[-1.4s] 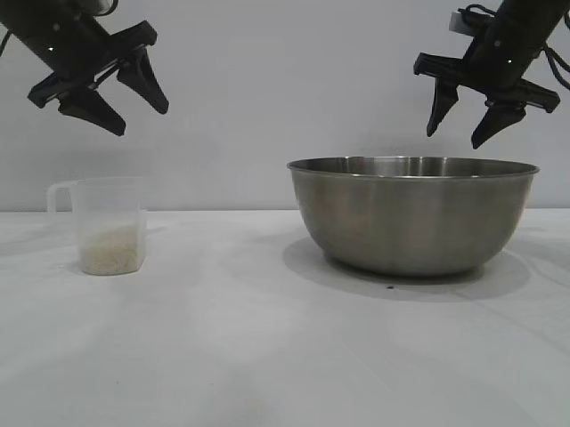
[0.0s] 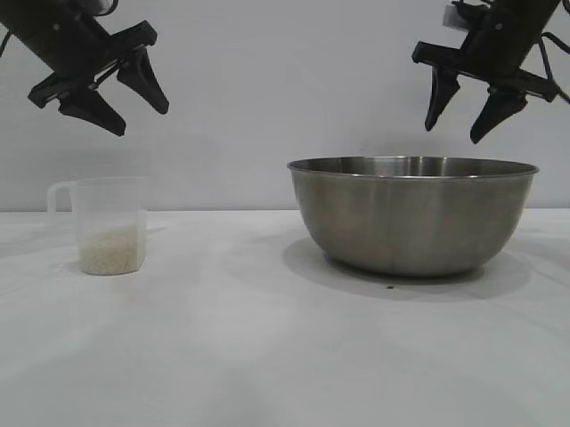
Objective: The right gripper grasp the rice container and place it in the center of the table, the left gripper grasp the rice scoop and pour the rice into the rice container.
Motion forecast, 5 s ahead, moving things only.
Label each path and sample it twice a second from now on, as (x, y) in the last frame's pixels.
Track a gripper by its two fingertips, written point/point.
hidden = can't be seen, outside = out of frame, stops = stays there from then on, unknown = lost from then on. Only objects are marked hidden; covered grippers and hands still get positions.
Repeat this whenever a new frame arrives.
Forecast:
steel bowl: (412, 215) (412, 215) (412, 215) (412, 215) (411, 215) (387, 210) (326, 213) (325, 224) stops
right gripper: (427, 131)/(474, 143) (438, 150)/(486, 158) (449, 168)/(499, 172) (459, 185)/(507, 186) (472, 193)/(497, 194) (475, 187)/(485, 189) (426, 186)/(436, 188) (429, 200)/(441, 202) (401, 148)/(450, 161) (468, 40)/(523, 45) outside

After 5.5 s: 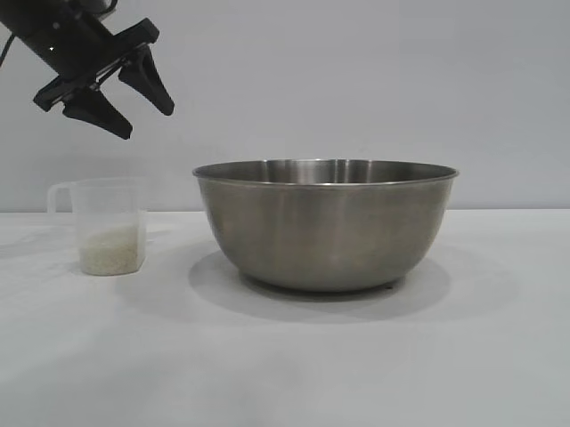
left gripper: (127, 139)/(170, 115) (127, 139)/(170, 115) (127, 139)/(170, 116) (127, 139)/(170, 116) (127, 139)/(170, 116) (126, 140)/(169, 117) (115, 109)/(157, 86) (67, 38)/(111, 5) outside outside outside

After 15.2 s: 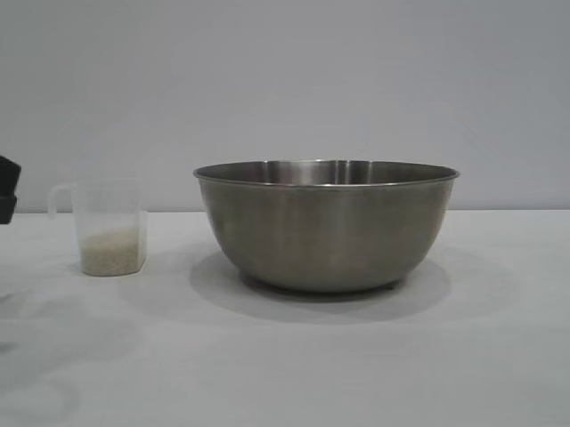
clear plastic measuring cup: (106, 226) (106, 226) (108, 226) (115, 226) (121, 188) (126, 148) (177, 92) (241, 33) (272, 57) (290, 76) (291, 89)
left gripper: outside (52, 219)/(4, 215) (68, 214)/(40, 212) (75, 207)/(65, 206) (79, 166)/(71, 165) (84, 124)/(75, 123) (147, 61)/(139, 60) (223, 2)/(216, 2) (277, 0)/(272, 0) (314, 28)/(316, 16) (320, 44)/(324, 31)

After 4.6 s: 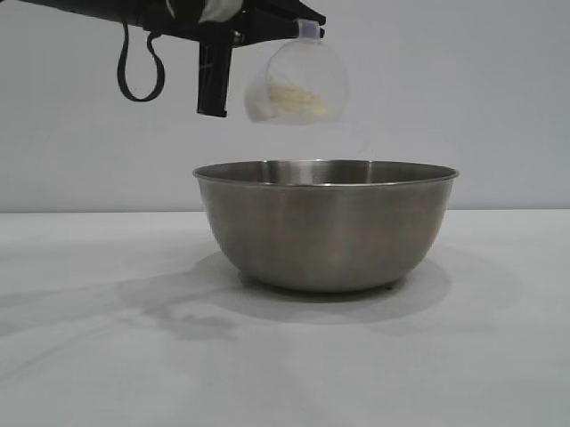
clear plastic measuring cup: (297, 80) (288, 92) (276, 91) (275, 92) (275, 93) (307, 60) (272, 21) (206, 63) (140, 104) (126, 149) (127, 195)
left gripper: (322, 33)/(325, 20) (319, 47)/(323, 35) (316, 50)/(322, 38) (320, 57)/(328, 45) (321, 58)/(330, 46) (339, 9)/(342, 2) outside outside (84, 91)/(75, 91) (86, 127)/(77, 127) (89, 175)/(80, 174)

